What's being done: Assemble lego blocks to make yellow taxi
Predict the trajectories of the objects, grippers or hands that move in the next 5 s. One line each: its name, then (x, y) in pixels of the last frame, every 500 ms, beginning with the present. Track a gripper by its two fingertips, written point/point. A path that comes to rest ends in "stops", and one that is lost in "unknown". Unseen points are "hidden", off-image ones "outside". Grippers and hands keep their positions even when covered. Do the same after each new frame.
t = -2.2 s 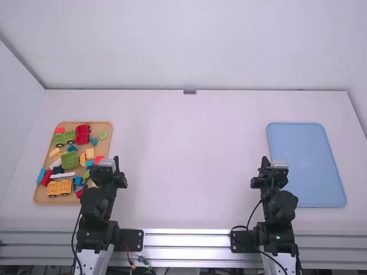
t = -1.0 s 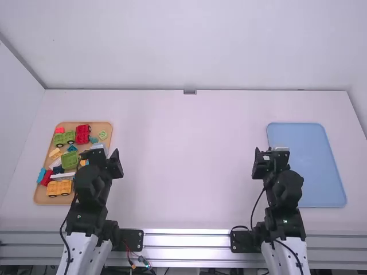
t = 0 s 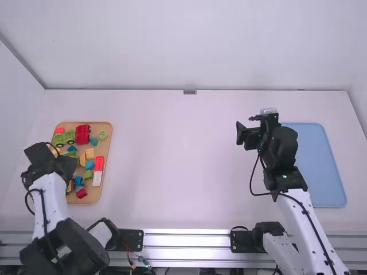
yellow wheeled lego car base: (60, 188) (60, 188) (60, 188) (60, 188) (60, 188) (61, 187) hidden hidden (179, 149) (193, 166) (191, 172)
robot's left gripper: (60, 189)/(68, 165) (55, 202)/(61, 179) (56, 199)/(62, 179) (62, 196)/(68, 175) (63, 199)/(68, 178) (65, 197)/(68, 180) (63, 195)/(66, 181) (93, 144)/(105, 138) (169, 147)/(177, 157) (187, 160)/(187, 173) (187, 163)/(185, 182)

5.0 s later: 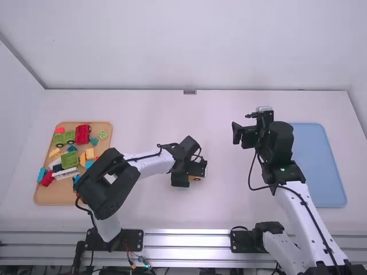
yellow square lego brick: (90, 154) (90, 154) hidden (90, 154) (90, 154) (90, 154) (90, 154) (90, 154) (90, 155) (90, 149) (124, 148)
yellow rounded lego brick: (83, 159) (83, 159) hidden (83, 159) (83, 160) (83, 161) (83, 162) (82, 165) stops
robot's left gripper: (187, 163)/(185, 182) (178, 147)/(183, 170) (100, 133)/(126, 134) (78, 153)/(99, 143) (84, 147)/(98, 141) (86, 148)/(99, 144) (85, 152)/(98, 147) (86, 155)/(99, 150) (86, 155)/(95, 151) (85, 151)/(91, 149) (122, 136)/(128, 137)

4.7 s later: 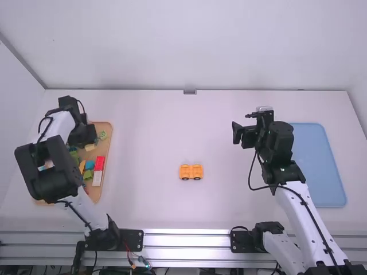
yellow square lego brick: (89, 146) (147, 149) hidden (167, 170) stops
robot's left gripper: (87, 144)/(93, 143) (148, 145)/(152, 149) (166, 162)/(166, 168) (167, 167)/(167, 173) (169, 168)/(168, 177) (170, 162)/(169, 179) (159, 155)/(158, 176) (158, 155)/(159, 175) (161, 152)/(164, 174) (168, 161)/(170, 181) (169, 168)/(169, 176)
robot's right gripper: (233, 123)/(258, 119) (233, 123)/(258, 119) (233, 123)/(258, 119) (233, 123)/(258, 119) (233, 123)/(258, 119) (233, 123)/(258, 119) (233, 122)/(258, 119) (213, 140)/(230, 124) (200, 177)/(202, 155) (194, 180)/(193, 158) (193, 181)/(194, 159)

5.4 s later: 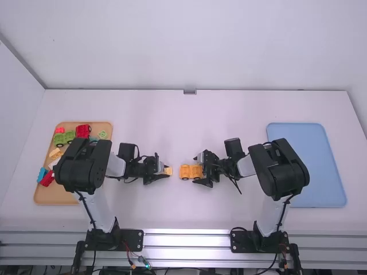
yellow square lego brick: (167, 171) (173, 170) (178, 167) (181, 167) (184, 168) stops
robot's left gripper: (169, 168)/(169, 175) (175, 167)/(175, 174) (181, 165)/(181, 171) (185, 167)/(184, 174) (189, 168)/(188, 175) (189, 164)/(189, 171) (188, 165)/(188, 171) (188, 166)/(188, 173) (187, 165)/(187, 173) (186, 159)/(186, 170) (187, 167)/(187, 167)

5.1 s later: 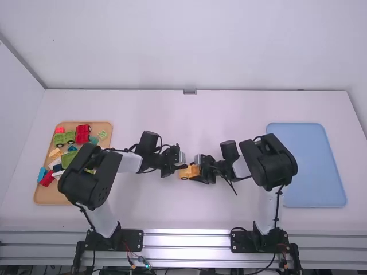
robot's left gripper: (187, 167)/(187, 167) (183, 167)/(183, 167) (185, 166)/(185, 166) (186, 168)/(186, 168) (187, 170)/(187, 170) (182, 165)/(182, 165) (143, 120)/(163, 138) (89, 135)/(117, 131) (45, 151)/(67, 135) (47, 156)/(60, 135) (49, 158)/(55, 136)
robot's right gripper: (190, 177)/(190, 165) (190, 178)/(190, 166) (190, 178)/(190, 166) (190, 178)/(190, 166) (190, 178)/(190, 166) (190, 177)/(190, 165) (191, 180)/(192, 160) (202, 173)/(208, 152) (204, 158)/(213, 135) (206, 150)/(216, 128) (204, 154)/(213, 131)

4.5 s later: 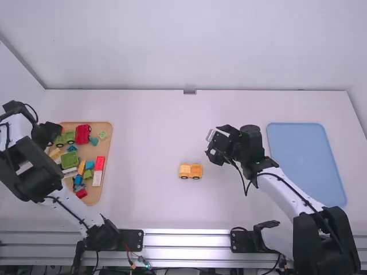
robot's left gripper: (47, 156)/(60, 135) (49, 158)/(55, 136) (51, 159)/(56, 141) (54, 160)/(56, 145) (54, 158)/(55, 148) (57, 161)/(57, 149) (54, 158)/(54, 149) (56, 162)/(56, 150) (57, 160)/(57, 149) (54, 155)/(53, 142) (54, 157)/(53, 145)

